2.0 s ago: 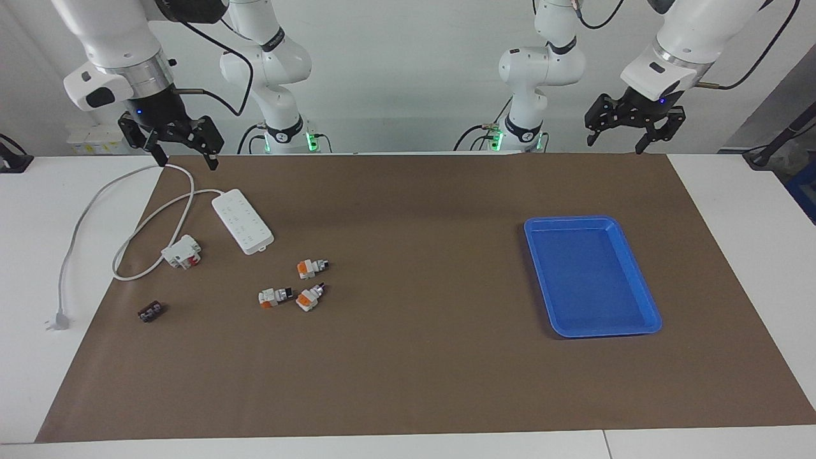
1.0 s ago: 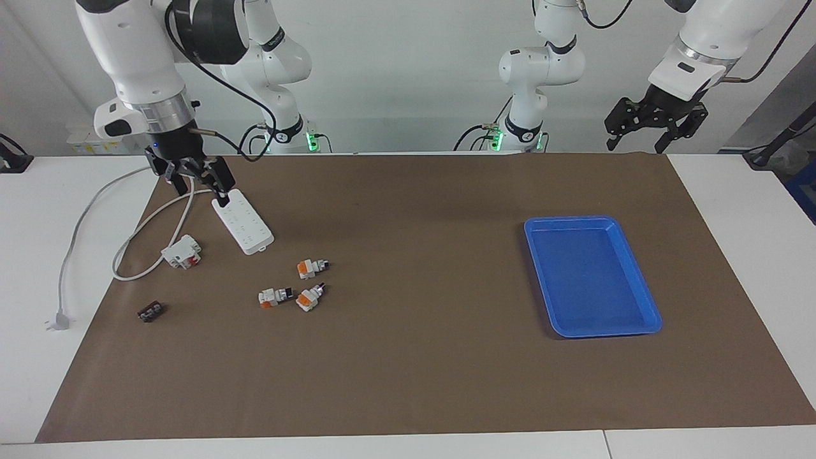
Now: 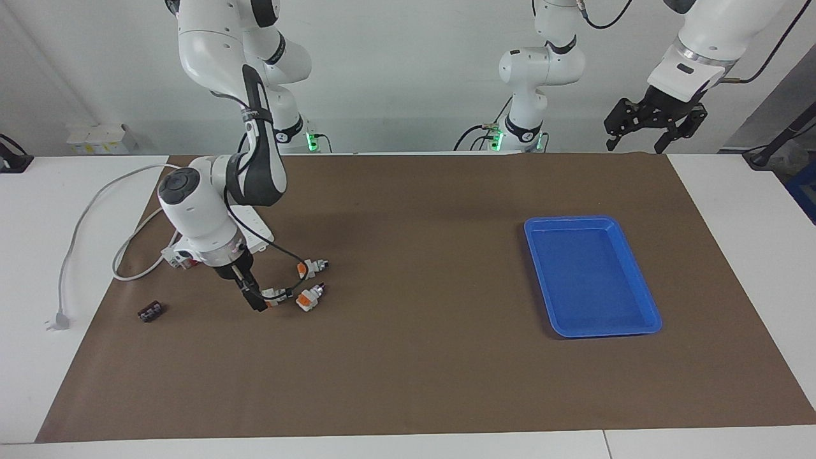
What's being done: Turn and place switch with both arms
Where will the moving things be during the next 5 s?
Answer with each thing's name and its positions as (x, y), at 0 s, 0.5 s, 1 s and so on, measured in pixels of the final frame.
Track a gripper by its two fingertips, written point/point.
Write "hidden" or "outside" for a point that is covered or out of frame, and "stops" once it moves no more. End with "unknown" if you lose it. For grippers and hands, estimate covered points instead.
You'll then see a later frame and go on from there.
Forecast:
white and orange rotary switch: (274, 297) (274, 297) (274, 297) (280, 287) (341, 247) (416, 204) (469, 180) stops
robot's left gripper: (612, 148)/(657, 150) (612, 148)/(657, 150) (612, 148)/(657, 150) (614, 148)/(658, 150) (612, 152)/(653, 155) (571, 153)/(607, 164) (514, 143)/(540, 161) (492, 144)/(512, 161) (483, 157)/(500, 171) (476, 165)/(491, 177) (475, 168)/(487, 178)
robot's right gripper: (250, 283)/(263, 309) (264, 284)/(276, 309) (269, 290)/(276, 305) (277, 291)/(282, 299) (341, 249)/(343, 260) (417, 206)/(418, 218) (469, 181)/(472, 192) stops

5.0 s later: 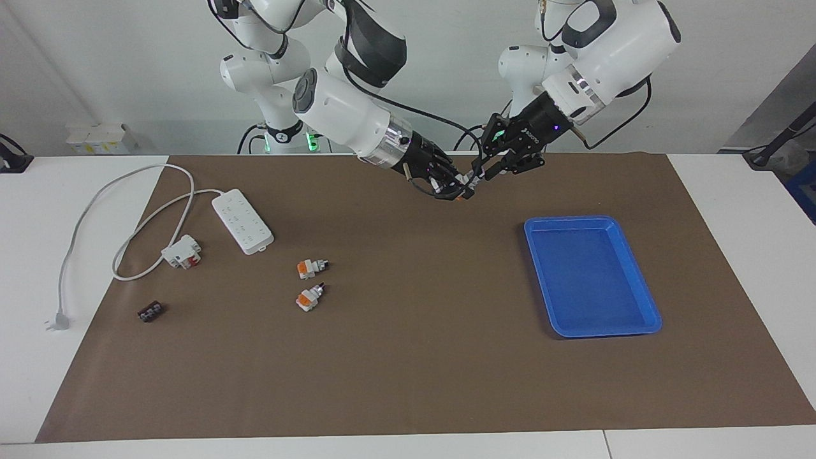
white and orange rotary switch: (468, 182) (468, 182) (467, 182) (464, 181) (464, 180) (463, 178) (463, 175) (468, 181) (505, 196) (550, 207) (562, 230)
robot's left gripper: (474, 168)/(486, 177) (477, 172)/(480, 174) (477, 172)/(479, 172) (474, 171)/(475, 169) (475, 172)/(474, 169) (475, 172)/(474, 169) (468, 166)/(468, 163) (482, 176)/(481, 173) (513, 191)/(513, 189) (559, 197)/(560, 196) (567, 226)/(570, 225)
robot's right gripper: (467, 185)/(470, 195) (466, 185)/(470, 195) (466, 184)/(470, 195) (463, 183)/(467, 194) (463, 182)/(467, 193) (464, 182)/(467, 193) (458, 172)/(468, 198) (455, 167)/(468, 196) (440, 167)/(456, 192) (366, 204)/(393, 219) (265, 214)/(303, 224)

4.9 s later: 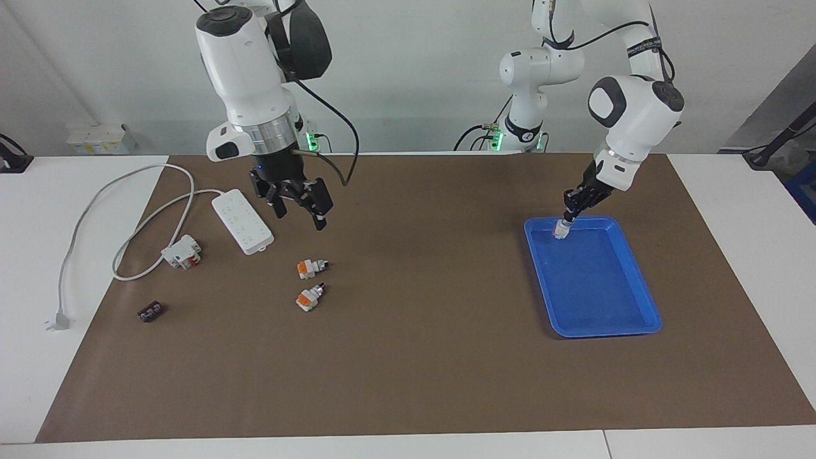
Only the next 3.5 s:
robot's left gripper: (568, 220)/(571, 219) (566, 228)/(571, 228) (573, 229)/(604, 227) (601, 193)/(641, 195) (630, 171)/(676, 174) (619, 158)/(665, 161) stops
robot's right gripper: (286, 216)/(322, 227) (242, 199)/(282, 209) (190, 170)/(235, 177) (166, 160)/(212, 164) (162, 160)/(207, 165) (169, 155)/(214, 160) stops

